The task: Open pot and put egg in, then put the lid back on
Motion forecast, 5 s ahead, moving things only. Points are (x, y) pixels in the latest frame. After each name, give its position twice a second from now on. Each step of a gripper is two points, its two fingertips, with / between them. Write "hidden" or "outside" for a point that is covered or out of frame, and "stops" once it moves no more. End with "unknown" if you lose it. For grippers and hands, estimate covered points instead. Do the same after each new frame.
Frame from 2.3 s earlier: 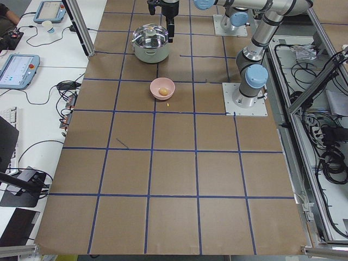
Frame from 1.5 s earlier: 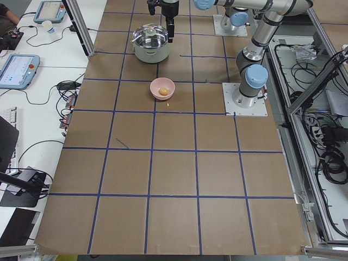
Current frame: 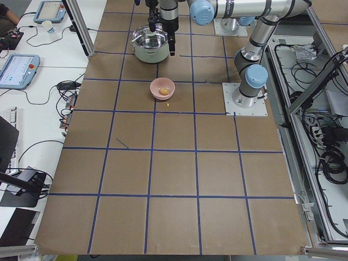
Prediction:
glass pot lid: (150, 36) (150, 36) (150, 36) (150, 36) (150, 35) (149, 30) (155, 21) (162, 11) (169, 1) stops
robot's left gripper: (173, 55)/(172, 44) (170, 73)/(168, 62) (168, 84)/(167, 73) (168, 87)/(166, 76) (167, 89)/(164, 78) (164, 91)/(162, 80) (163, 93)/(162, 82) (162, 93)/(162, 82) (161, 94)/(163, 84) (163, 97)/(165, 86) (164, 97)/(167, 87)
robot's right gripper: (154, 28)/(155, 20) (154, 33)/(155, 25) (152, 35)/(153, 27) (152, 35)/(152, 28) (151, 35)/(152, 30) (151, 30)/(151, 26) (157, 14)/(157, 9) (162, 5)/(163, 1) outside stops

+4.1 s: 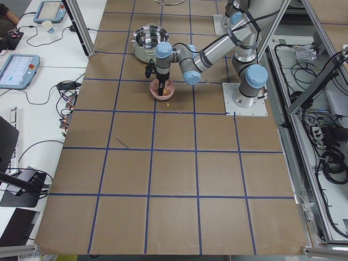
brown egg: (165, 92) (164, 92) (164, 91) (164, 91) (162, 91) (161, 90) (160, 88) (156, 79) (152, 70) (150, 55) (148, 40)
robot's left gripper: (161, 95)/(163, 84) (164, 97)/(166, 86) (164, 97)/(167, 87) (165, 95)/(167, 90) (165, 95)/(167, 90) (165, 95)/(166, 90) (162, 94)/(164, 88) (161, 88)/(162, 82) (154, 75)/(156, 69) (150, 55)/(151, 50) (150, 42)/(150, 37)

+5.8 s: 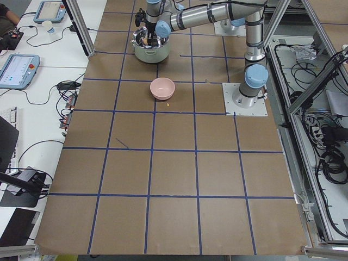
robot's left gripper: (150, 45)/(151, 40) (149, 44)/(150, 37) (144, 46)/(145, 35) (159, 49)/(157, 37) (170, 47)/(167, 36) (169, 44)/(167, 32) stops
robot's right gripper: outside outside outside (155, 9)/(155, 5) (153, 28)/(152, 24) (153, 32)/(151, 28) stops

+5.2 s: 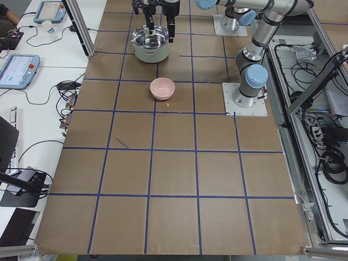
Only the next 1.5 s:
robot's right gripper: (151, 34)/(150, 29) (151, 28)/(148, 20) (158, 5)/outside outside

